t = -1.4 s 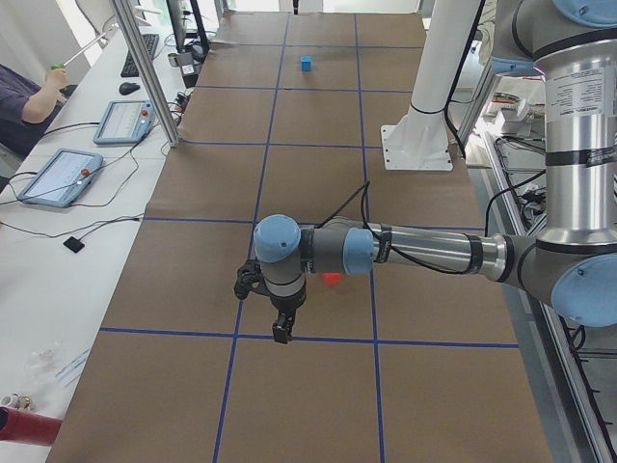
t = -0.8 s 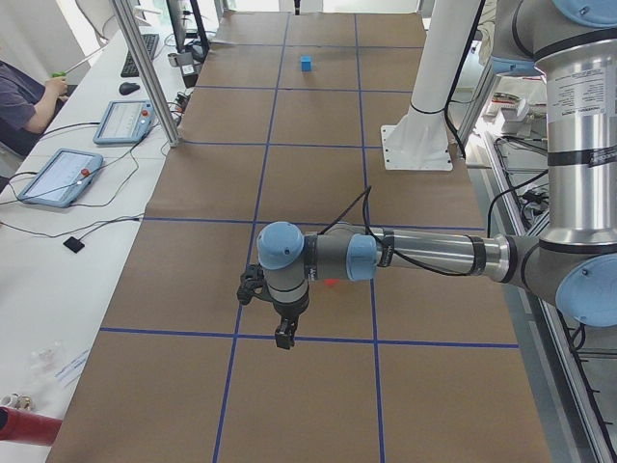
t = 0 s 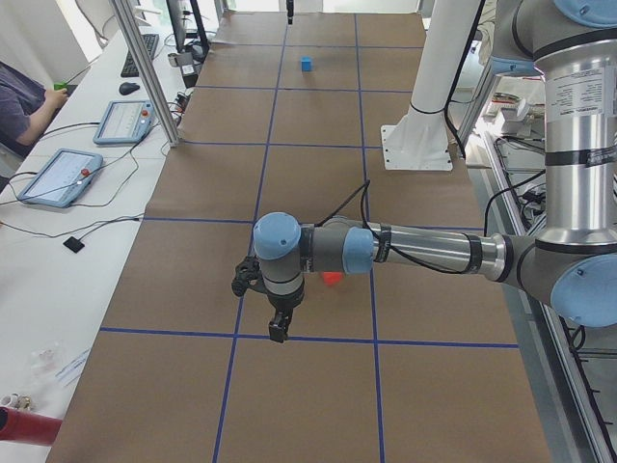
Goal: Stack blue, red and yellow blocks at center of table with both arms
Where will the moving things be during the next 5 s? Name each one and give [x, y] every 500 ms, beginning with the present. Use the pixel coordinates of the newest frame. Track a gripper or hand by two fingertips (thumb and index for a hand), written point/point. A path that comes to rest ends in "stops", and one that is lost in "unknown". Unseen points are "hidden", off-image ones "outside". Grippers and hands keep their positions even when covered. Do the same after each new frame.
blue block: [306, 64] [306, 64] [306, 64] [306, 64] [306, 64] [306, 64] [302, 71] [293, 88] [285, 106] [286, 131] [286, 137]
person's hand: [61, 91]/[67, 92] [60, 92]/[67, 93] [60, 93]/[67, 95] [60, 94]/[67, 96] [44, 82]/[51, 83] [37, 75]/[44, 75] [28, 71]/[36, 70] [16, 67]/[23, 68] [3, 64]/[11, 66] [1, 70]/[6, 72] [1, 67]/[6, 70]
robot's left gripper: [284, 337]/[296, 304] [284, 338]/[297, 305] [284, 339]/[297, 306] [284, 339]/[297, 307] [284, 340]/[297, 307] [284, 339]/[296, 306] [284, 339]/[296, 306] [280, 334]/[293, 302] [275, 330]/[290, 299] [273, 329]/[289, 298] [270, 327]/[286, 296]
robot's right gripper: [291, 25]/[291, 18] [297, 54]/[295, 46] [303, 59]/[301, 51] [304, 60]/[302, 52] [304, 65]/[301, 56] [304, 66]/[302, 59] [302, 65]/[301, 60] [285, 79]/[284, 74] [280, 117]/[280, 110] [282, 137]/[282, 130] [284, 143]/[285, 134]

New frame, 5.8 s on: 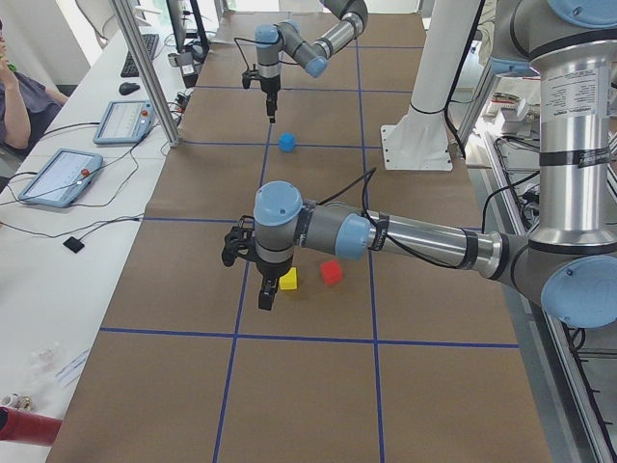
red block: [331, 272] [331, 272] [331, 272] [331, 272] [331, 272] [331, 272] [331, 264] [331, 243] [308, 169] [300, 140] [292, 121]
person's hand: [2, 60]/[8, 63] [15, 62]/[23, 64] [15, 61]/[23, 63] [13, 60]/[21, 62] [13, 61]/[22, 62] [13, 61]/[22, 63] [14, 62]/[22, 64] [14, 62]/[23, 64] [14, 65]/[22, 66] stops
robot's left gripper: [274, 302]/[281, 270] [307, 285]/[304, 256] [319, 277]/[313, 251] [325, 278]/[320, 254] [330, 281]/[325, 257] [331, 283]/[326, 260] [331, 281]/[328, 265] [331, 252]/[330, 239] [308, 178]/[309, 169] [299, 132]/[302, 124] [283, 125]/[288, 118]
robot's right gripper: [272, 113]/[274, 102] [271, 79]/[271, 70] [274, 71]/[273, 62] [274, 71]/[273, 62] [274, 72]/[273, 63] [274, 72]/[273, 63] [275, 73]/[274, 63] [275, 71]/[274, 62] [275, 60]/[274, 51] [278, 47]/[277, 38] [281, 40]/[280, 32]

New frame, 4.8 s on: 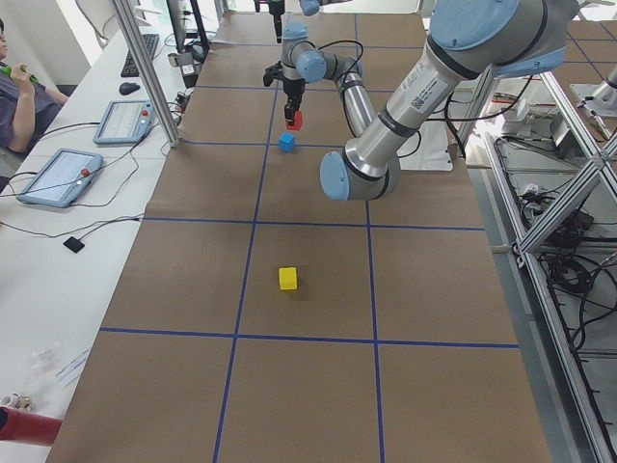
red block: [294, 121] [289, 122] [283, 124] [281, 127] [283, 129] stops
robot's left gripper: [287, 125]/[291, 117] [279, 127]/[284, 119] [277, 129]/[283, 122] [279, 133]/[285, 126] [281, 136]/[287, 128] [279, 135]/[288, 122] [269, 131]/[278, 116] [267, 210]/[277, 191] [275, 257]/[275, 234] [277, 274]/[277, 251] [279, 283]/[281, 261]

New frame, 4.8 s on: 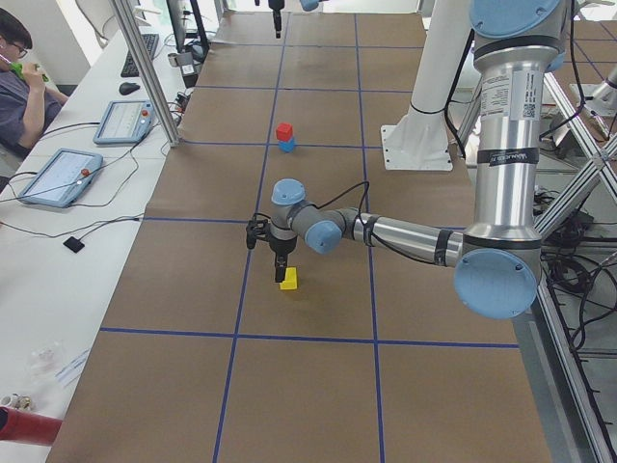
yellow block: [287, 278] [287, 278] [287, 275] [283, 231] [280, 188] [281, 159] [282, 130] [282, 119] stops
person's hand: [29, 65]/[38, 68] [24, 61]/[32, 63] [20, 54]/[28, 54] [11, 45]/[20, 47] [4, 37]/[13, 40] [5, 32]/[14, 35] [6, 28]/[15, 31] [8, 27]/[16, 30] [9, 28]/[18, 31] [10, 31]/[18, 33] [10, 35]/[18, 37]
robot's left gripper: [278, 281]/[280, 258] [280, 288]/[282, 265] [284, 289]/[287, 267] [287, 273]/[288, 260] [277, 191]/[280, 180] [286, 128]/[291, 120] [280, 123]/[286, 116] [276, 126]/[282, 119] [279, 127]/[284, 120] [273, 124]/[283, 111] [259, 144]/[272, 129]

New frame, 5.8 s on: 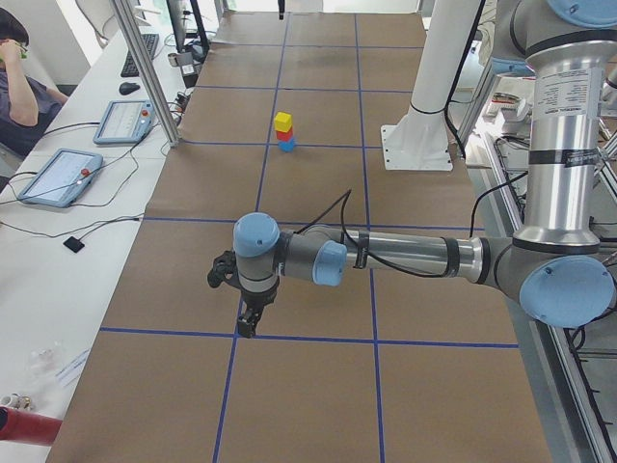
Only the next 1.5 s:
robot's left gripper: [252, 334]/[269, 304] [245, 347]/[260, 315] stops
robot's right gripper: [283, 20]/[282, 10] [289, 12]/[289, 4] [296, 13]/[296, 7] [300, 15]/[300, 9]

